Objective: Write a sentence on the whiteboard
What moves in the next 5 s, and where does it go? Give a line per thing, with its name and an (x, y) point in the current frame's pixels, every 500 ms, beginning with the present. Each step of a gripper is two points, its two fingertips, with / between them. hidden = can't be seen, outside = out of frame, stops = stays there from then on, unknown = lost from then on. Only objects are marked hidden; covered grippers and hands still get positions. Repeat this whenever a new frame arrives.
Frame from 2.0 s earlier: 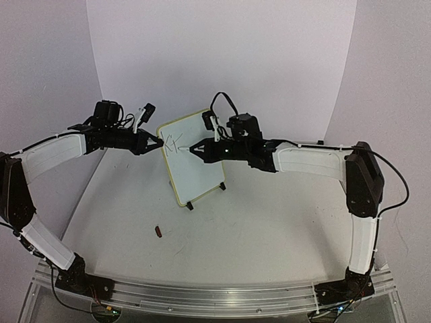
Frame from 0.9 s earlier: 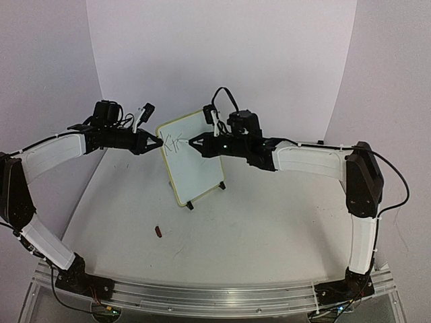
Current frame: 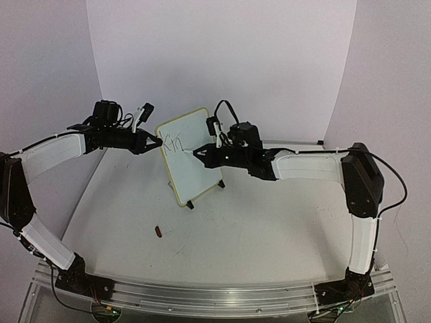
white marker pen: (194, 152) (197, 146) (200, 140) (198, 141) (197, 143) (196, 146) (197, 148) (198, 146) (196, 131) (197, 134) (198, 139)
right gripper: (193, 151)/(193, 154) (196, 145)/(196, 148) (199, 138)/(199, 141) (197, 139)/(197, 143) (196, 142)/(196, 145) (195, 145)/(195, 148) (196, 146)/(196, 150) (197, 144)/(197, 148) (196, 129)/(196, 133) (196, 132)/(196, 135) (197, 138)/(197, 141)

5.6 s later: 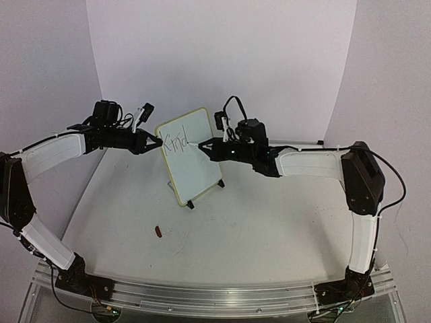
white marker pen: (199, 145) (207, 142) (212, 132) (211, 139) (207, 139) (205, 141) (204, 140) (204, 136) (206, 140) (208, 143) (210, 140)
right gripper: (198, 144)/(198, 147) (206, 140)/(206, 143) (211, 131)/(211, 134) (210, 137)/(210, 140) (206, 137)/(206, 141) (204, 140)/(204, 143) (204, 138)/(204, 141) (204, 134)/(204, 138) (205, 138)/(205, 141) (208, 141)/(208, 145) (210, 138)/(209, 141)

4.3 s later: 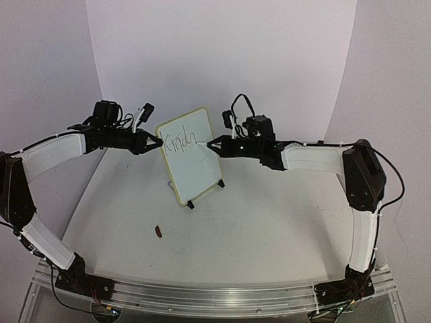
white marker pen: (207, 145) (210, 142) (211, 137) (210, 136) (210, 136) (211, 134) (210, 131) (211, 133) (213, 136) (215, 139) (217, 127)
right gripper: (207, 143)/(207, 146) (209, 140)/(209, 143) (210, 135)/(209, 138) (209, 135)/(209, 138) (210, 134)/(210, 137) (211, 132)/(211, 136) (210, 130)/(209, 133) (210, 131)/(210, 134) (212, 135)/(212, 138) (214, 137)/(214, 141) (216, 125)/(215, 129)

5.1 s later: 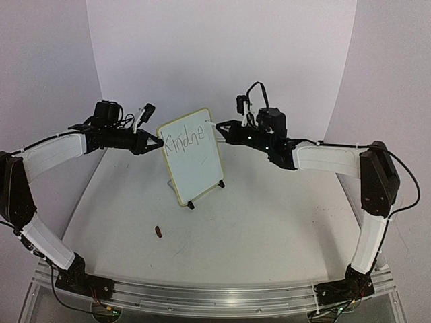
white marker pen: (217, 126) (215, 127) (214, 130) (214, 133) (216, 138) (218, 142) (219, 139) (220, 128) (218, 130) stops
right gripper: (216, 124)/(215, 127) (215, 125)/(214, 129) (213, 129)/(213, 132) (213, 132)/(213, 135) (215, 137)/(215, 140) (218, 140)/(217, 144) (218, 138)/(218, 141) (220, 127)/(219, 130) (218, 127)/(217, 131) (217, 129)/(217, 132) (217, 131)/(217, 135)

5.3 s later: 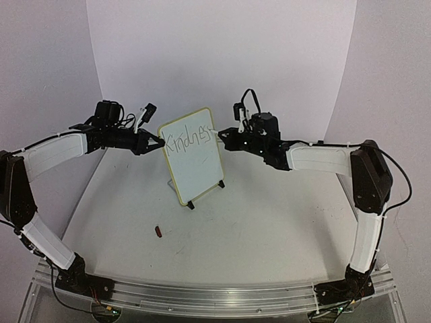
white marker pen: (219, 133) (220, 135) (221, 143) (221, 149) (215, 151) (198, 163) (189, 168) (185, 172) (185, 172) (187, 173) (188, 176)
right gripper: (218, 132)/(218, 135) (220, 133)/(220, 137) (221, 142)/(220, 145) (220, 147)/(219, 151) (213, 149)/(213, 153) (196, 161)/(196, 165) (188, 167)/(188, 170) (184, 171)/(184, 174) (184, 171)/(184, 174) (186, 172)/(186, 175) (187, 174)/(187, 178)

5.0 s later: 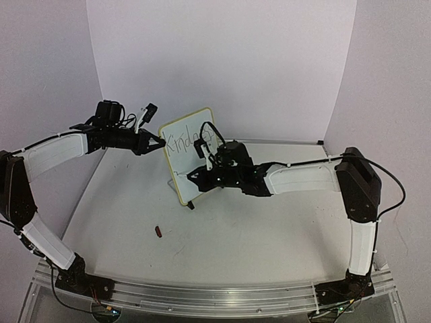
white marker pen: (188, 176) (189, 178) (189, 178) (188, 176) (188, 172) (187, 168) (187, 168) (186, 169) (190, 171) (193, 170) (193, 166)
right gripper: (187, 174)/(187, 178) (189, 177)/(189, 180) (188, 177)/(188, 180) (188, 175)/(188, 178) (187, 171)/(187, 174) (186, 167)/(186, 170) (185, 167)/(185, 170) (185, 168)/(185, 171) (189, 169)/(189, 172) (192, 168)/(192, 171) (193, 164)/(192, 168)

